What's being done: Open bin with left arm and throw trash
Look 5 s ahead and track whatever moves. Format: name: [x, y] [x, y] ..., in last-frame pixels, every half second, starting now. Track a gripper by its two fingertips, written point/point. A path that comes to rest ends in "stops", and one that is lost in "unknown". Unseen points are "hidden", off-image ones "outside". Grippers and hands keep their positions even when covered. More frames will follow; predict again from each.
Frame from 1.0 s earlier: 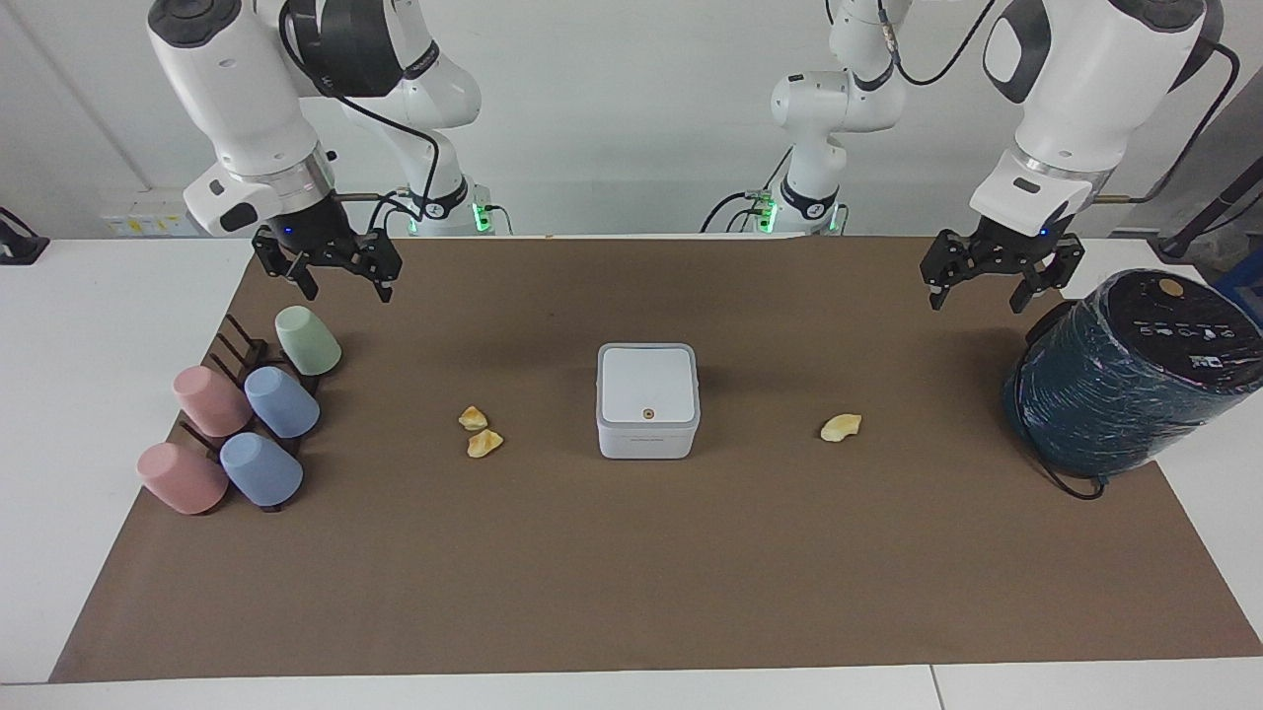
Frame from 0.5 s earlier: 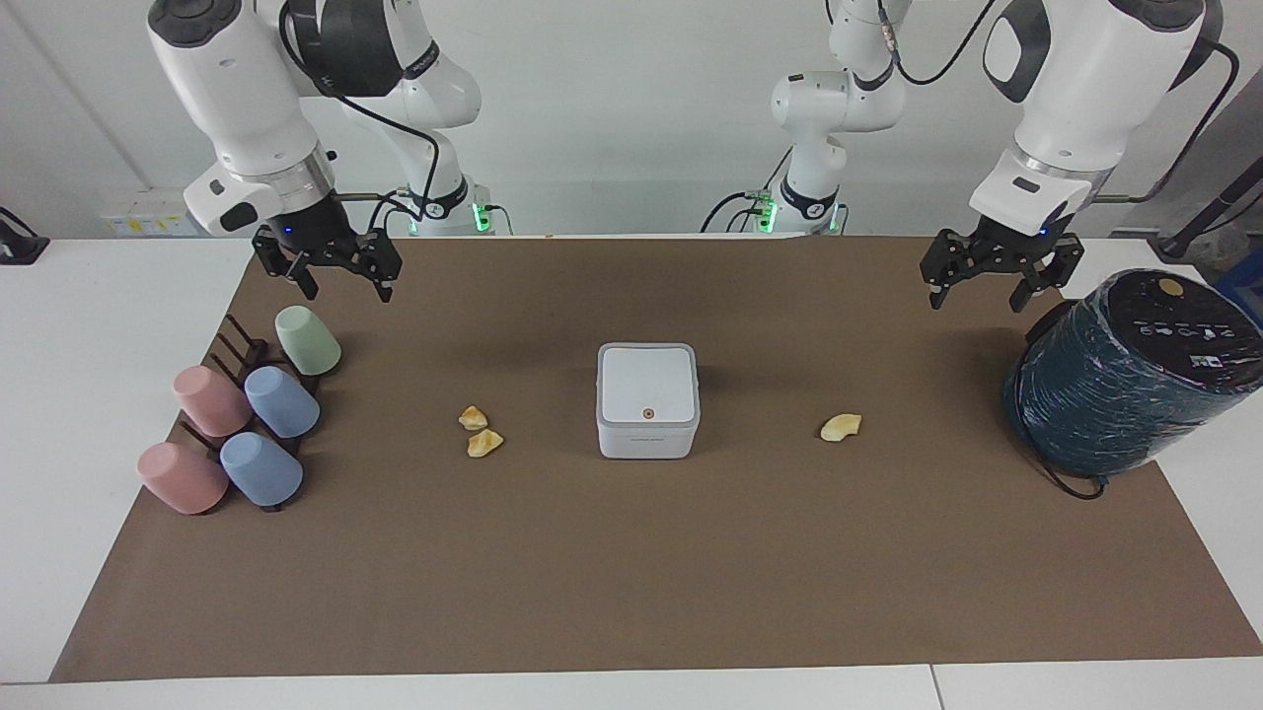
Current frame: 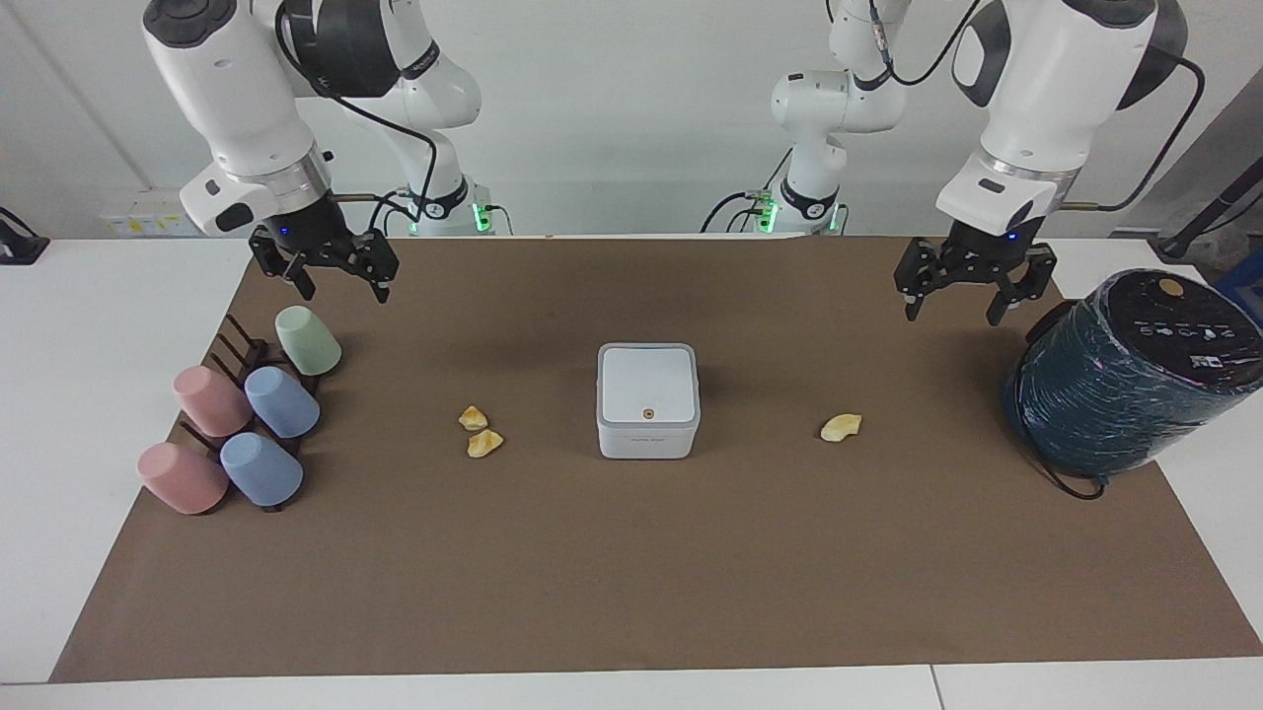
white bin lid: [647, 383] [647, 383] [647, 383] [647, 383] [647, 383] [647, 374] [647, 347] stops
small yellow scrap: [472, 418] [472, 418] [472, 418] [472, 418] [472, 418] [474, 418] [483, 413] [532, 383] [613, 378] [634, 390] [639, 419]
robot's left gripper: [916, 316]/[992, 319] [819, 336]/[848, 338] [693, 384]/[696, 384] [672, 401]/[676, 402] [648, 398]/[652, 399] [646, 398]/[653, 399] [758, 408]/[781, 408] [827, 429]/[868, 432] [832, 425]/[892, 434] [820, 431]/[875, 446] [814, 434]/[850, 446]
robot's right gripper: [312, 295]/[381, 298] [298, 295]/[366, 300] [332, 325]/[399, 327] [394, 387]/[455, 384] [448, 425]/[503, 418] [455, 421]/[493, 411] [474, 419]/[478, 418] [534, 376]/[538, 375] [615, 380]/[619, 379] [625, 388]/[648, 382] [609, 387]/[661, 375]

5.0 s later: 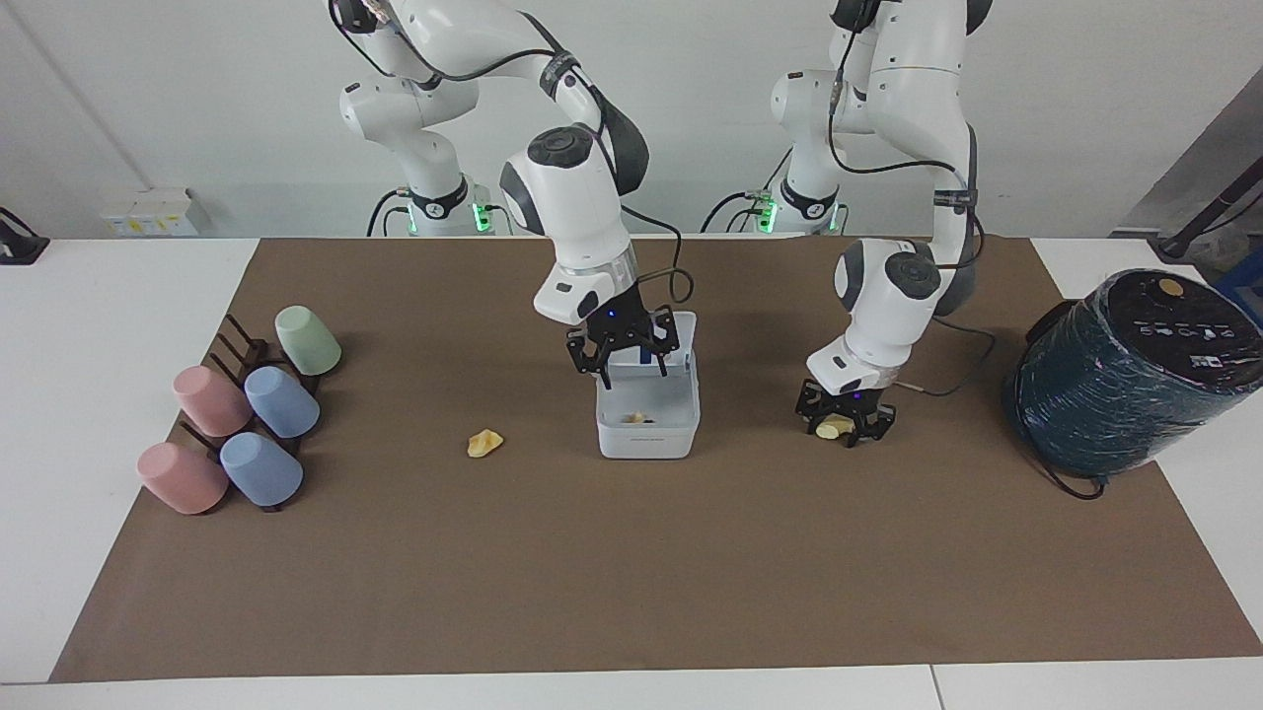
small yellow scrap: [637, 420] [653, 411] [651, 412] [651, 412] [651, 412] [673, 418] stops
yellow scrap: [483, 444] [483, 444] [483, 444] [483, 444] [485, 446] [471, 426] [494, 388] [588, 379] [613, 384] [641, 397] [669, 404]
curved yellow scrap: [835, 426] [835, 426] hidden hidden [651, 349] [633, 388] stops
robot's left gripper: [812, 433]/[852, 446] [832, 440]/[836, 441] [806, 438]/[809, 439] [685, 383]/[689, 383] [641, 370]/[651, 373] [615, 366]/[675, 378] [735, 378]/[801, 381] [901, 360]/[973, 365] [919, 311]/[993, 318] [921, 299]/[995, 305] [916, 300]/[990, 307]
robot's right gripper: [609, 387]/[661, 375] [552, 414]/[606, 405] [464, 447]/[523, 444] [462, 442]/[510, 442] [487, 447]/[496, 447] [479, 431]/[485, 431] [491, 390]/[499, 390] [610, 384]/[617, 383] [632, 391]/[660, 386] [586, 378]/[648, 371] [439, 335]/[508, 338]

